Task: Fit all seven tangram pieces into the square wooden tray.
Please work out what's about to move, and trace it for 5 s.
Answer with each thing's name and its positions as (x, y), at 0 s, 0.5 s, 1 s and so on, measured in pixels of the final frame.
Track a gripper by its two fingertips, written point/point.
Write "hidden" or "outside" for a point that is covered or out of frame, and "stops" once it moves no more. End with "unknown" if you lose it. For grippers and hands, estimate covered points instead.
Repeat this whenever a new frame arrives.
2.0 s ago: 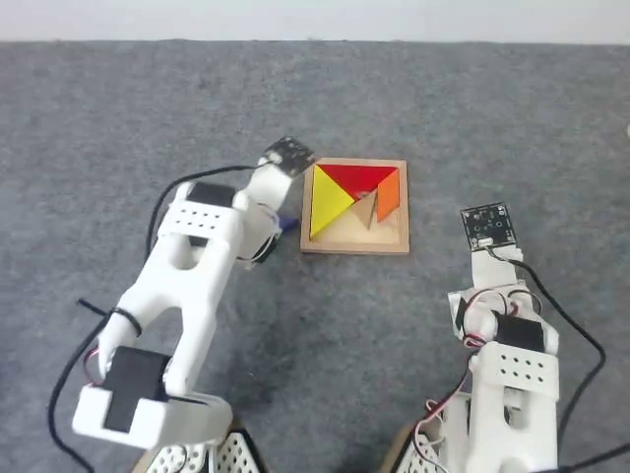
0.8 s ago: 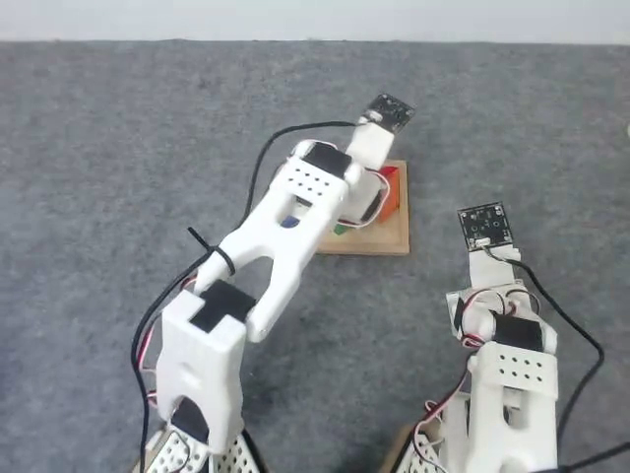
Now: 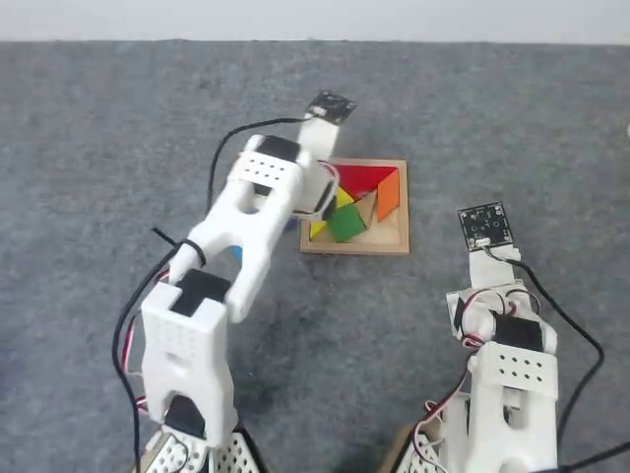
green square piece: (345, 223) (351, 223) (357, 223) stops
left gripper: (307, 206)/(327, 217) (317, 219)/(332, 230) (324, 225)/(338, 237) (328, 209)/(344, 219) (305, 213)/(323, 224) (247, 225)/(269, 237) (223, 239)/(249, 254) (226, 239)/(254, 257) (226, 236)/(250, 251) (231, 222)/(253, 234) (224, 237)/(249, 254)

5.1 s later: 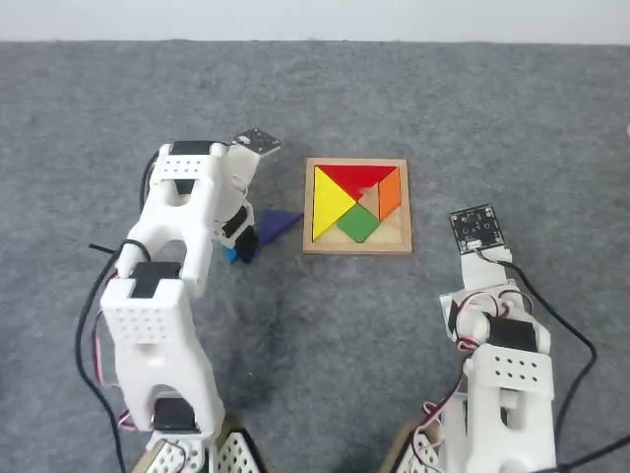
small blue triangle: (230, 245) (230, 240) (264, 232) (296, 232) (325, 234) (341, 235) (338, 235) stops
left gripper: (222, 241)/(248, 260) (219, 229)/(241, 243) (256, 217)/(280, 232) (289, 217)/(305, 236) (317, 219)/(326, 242) (324, 219)/(330, 242) (299, 214)/(312, 232) (273, 210)/(293, 223) (262, 213)/(286, 233) (256, 217)/(283, 244) (258, 217)/(282, 241)
right gripper: (474, 288)/(485, 286) (474, 288)/(485, 286) (474, 288)/(485, 286) (480, 287)/(492, 286) (489, 287)/(501, 286) stops

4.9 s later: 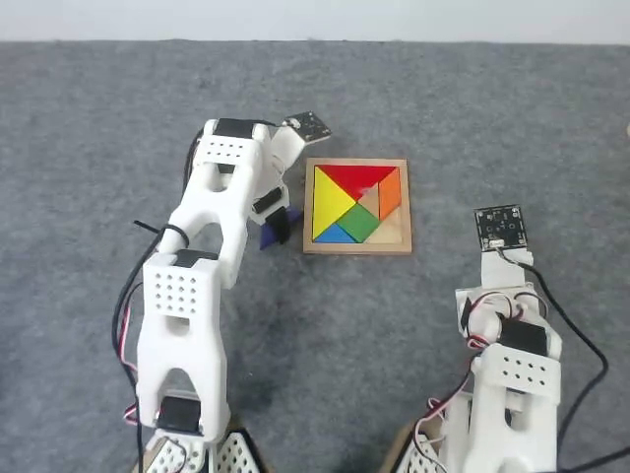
purple triangle: (278, 224) (269, 230) (309, 228) (349, 226) (374, 224) (375, 222) (376, 220) (384, 215) (389, 213) (384, 218) (380, 222)
left gripper: (258, 216)/(283, 240) (258, 221)/(277, 243) (300, 219)/(320, 240) (343, 217)/(363, 236) (368, 214)/(386, 232) (369, 208)/(380, 228) (370, 203)/(374, 224) (378, 198)/(377, 220) (377, 188)/(376, 211) (354, 172)/(357, 194) (274, 160)/(293, 178)
right gripper: (491, 287)/(503, 286) (491, 287)/(503, 286) (497, 287)/(508, 287) (502, 288)/(514, 288) (505, 289)/(517, 289) (505, 289)/(517, 289) (505, 289)/(517, 289) (505, 289)/(517, 289) (505, 289)/(517, 289) (505, 289)/(517, 289) (484, 272)/(496, 271)

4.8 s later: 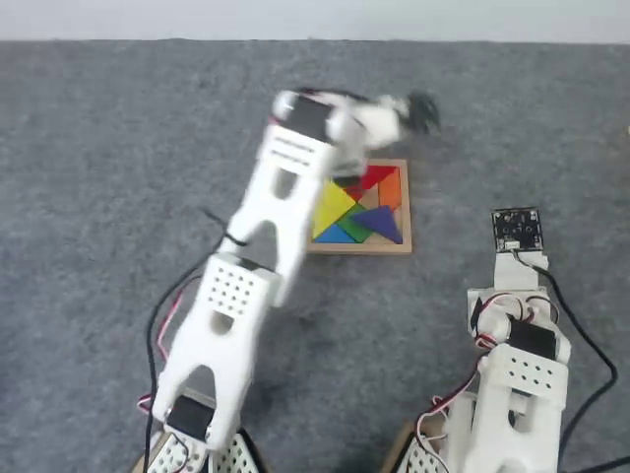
purple triangle: (380, 222) (380, 222) hidden hidden (374, 220) (376, 219) (379, 225) hidden hidden hidden (409, 202)
left gripper: (341, 162)/(346, 184) (175, 158)/(212, 168) (177, 265)/(219, 273) (173, 271)/(214, 278) stops
right gripper: (505, 289)/(517, 289) (453, 247)/(465, 244) (366, 226)/(376, 221) (358, 210)/(368, 205) (374, 206)/(384, 201) (387, 203)/(397, 199) (398, 208)/(408, 204) (400, 207)/(409, 204) (392, 205)/(402, 201) (385, 202)/(395, 198) (438, 191)/(449, 188)

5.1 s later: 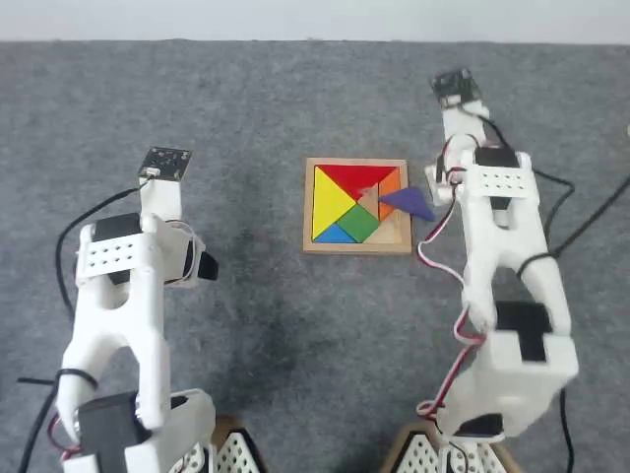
purple triangle: (409, 202) (416, 202) hidden hidden hidden hidden (417, 231) hidden hidden hidden hidden
right gripper: (452, 189)/(463, 187) (439, 207)/(450, 204) (417, 215)/(427, 212) (403, 220)/(413, 216) (380, 237)/(390, 233) (415, 215)/(425, 211) (429, 230)/(439, 226) (409, 230)/(419, 226) (398, 233)/(408, 228) (391, 251)/(401, 246) (384, 240)/(394, 235)

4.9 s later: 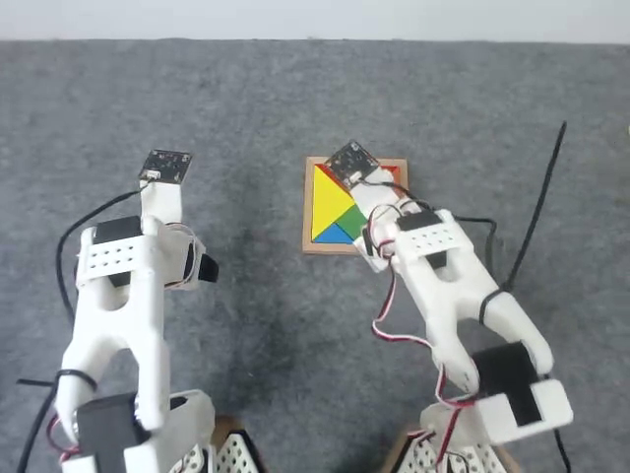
left gripper: (174, 273)/(216, 280) (175, 274)/(216, 282) (175, 274)/(217, 282) (175, 275)/(217, 283) (175, 276)/(217, 284) (175, 276)/(217, 284) (175, 276)/(217, 284) (177, 276)/(219, 284) (187, 277)/(228, 282) (191, 272)/(232, 278) (193, 279)/(235, 286)
right gripper: (386, 240)/(396, 236) (376, 238)/(386, 233) (409, 243)/(419, 238) (431, 245)/(441, 241) (425, 234)/(434, 230) (417, 219)/(426, 215) (410, 211)/(420, 207) (411, 229)/(421, 225) (436, 264)/(446, 260) (444, 299)/(454, 295) (446, 315)/(456, 311)

